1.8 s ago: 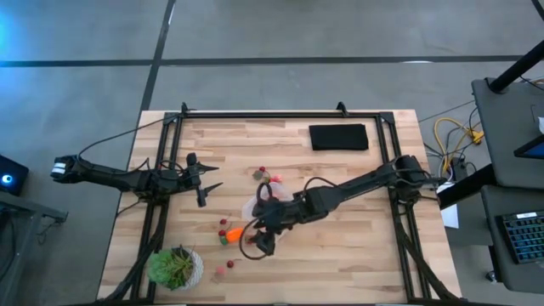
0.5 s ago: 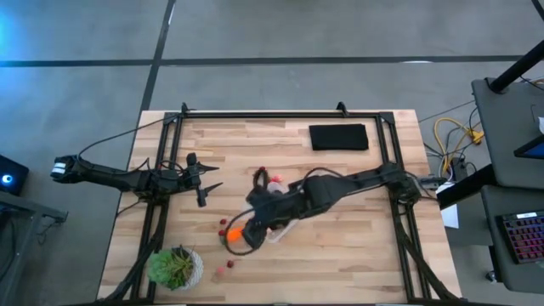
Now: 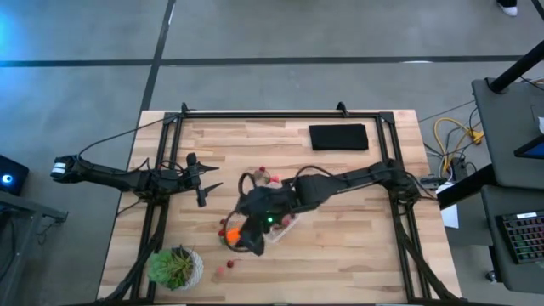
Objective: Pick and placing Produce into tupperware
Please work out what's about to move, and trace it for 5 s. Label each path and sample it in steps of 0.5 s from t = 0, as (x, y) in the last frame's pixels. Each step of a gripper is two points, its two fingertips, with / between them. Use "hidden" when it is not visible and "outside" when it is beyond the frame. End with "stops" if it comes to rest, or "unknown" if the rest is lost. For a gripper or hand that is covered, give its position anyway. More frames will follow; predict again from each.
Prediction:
robot's left gripper: (219, 169)/(222, 182) (219, 169)/(222, 182) (219, 169)/(222, 182) (219, 169)/(222, 182) (219, 168)/(222, 181) (219, 162)/(220, 163) (232, 179)/(234, 187) (240, 163)/(246, 171) (218, 178)/(220, 189) (223, 186)/(225, 196) (242, 179)/(244, 186)
robot's right gripper: (238, 248)/(240, 236) (290, 223)/(289, 211) (327, 193)/(327, 184) (346, 190)/(341, 179) (341, 179)/(338, 168) (335, 187)/(334, 177) stops

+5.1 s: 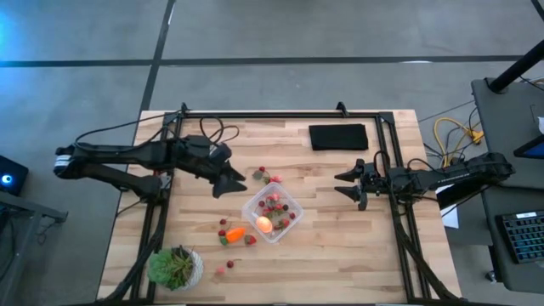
robot's left gripper: (244, 178)/(246, 186) (248, 180)/(248, 190) (254, 176)/(253, 185) (268, 159)/(270, 169) (280, 155)/(280, 167) (282, 161)/(282, 172) (281, 163)/(280, 175) (280, 167)/(279, 178) (280, 164)/(280, 175) (280, 167)/(280, 173) (280, 164)/(280, 169)

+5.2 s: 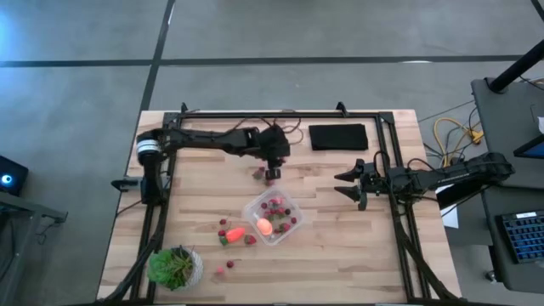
small pink fruit: (280, 161) (270, 171) (263, 207) (256, 216) stops
red strawberry with green leaves: (269, 181) (269, 181) (269, 181) (269, 181) (269, 181) (269, 181) (267, 182) hidden (251, 201) stops
robot's left gripper: (284, 154)/(285, 159) (273, 167)/(273, 171) (265, 202)/(264, 208) (269, 186)/(267, 199) (265, 160)/(265, 171) (268, 168)/(267, 178) (271, 174)/(269, 184) (271, 179)/(269, 189) (268, 178)/(266, 188) (262, 163)/(262, 173) (249, 175)/(248, 185)

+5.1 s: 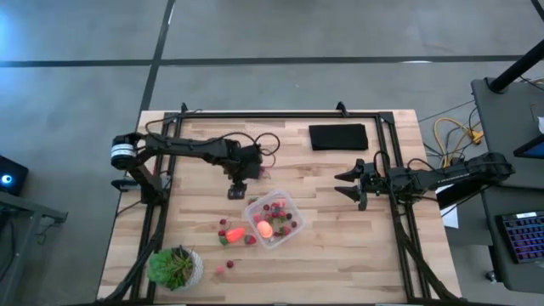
robot's left gripper: (247, 178)/(246, 188) (251, 197)/(249, 207) (255, 197)/(254, 207) (253, 198)/(253, 208) (254, 191)/(254, 202) (255, 186)/(256, 197) (254, 184)/(255, 195) (255, 187)/(256, 194) (256, 183)/(257, 190) (259, 194)/(259, 201) (266, 213)/(264, 221)

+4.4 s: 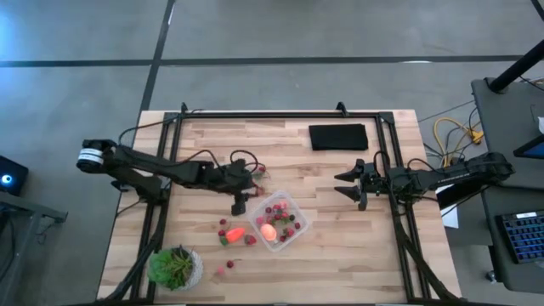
red strawberry with green leaves: (258, 191) (262, 199) (265, 207) (267, 212) stops
red strawberry with green leaves: (258, 175) (258, 175) (258, 175) (258, 175) (258, 175) (259, 175) (260, 175) (262, 175) (269, 186) (276, 198) (281, 207)
robot's left gripper: (258, 185)/(258, 193) (265, 213)/(263, 220) (261, 195)/(260, 208) (257, 164)/(258, 176) (262, 168)/(262, 180) (262, 167)/(263, 178) (262, 169)/(263, 177) (263, 169)/(264, 176) (269, 208)/(267, 216) (271, 203)/(269, 215) (261, 165)/(261, 175)

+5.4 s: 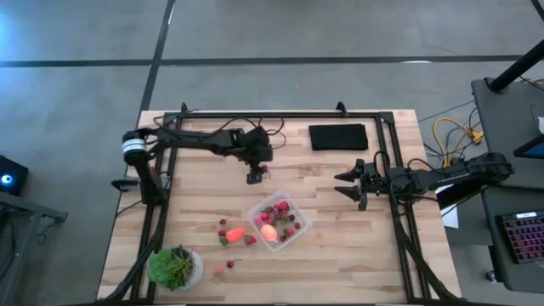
dark red cherry: (264, 167) (264, 167) (264, 167) hidden hidden hidden hidden (274, 205) stops
robot's left gripper: (267, 159)/(267, 169) (265, 159)/(265, 169) (265, 160)/(264, 168) (268, 160)/(268, 166) (267, 162)/(267, 167) (267, 163)/(267, 166) (276, 174)/(276, 177) (273, 202)/(273, 206) (258, 200)/(258, 210) (219, 200)/(225, 207) (222, 214)/(229, 220)

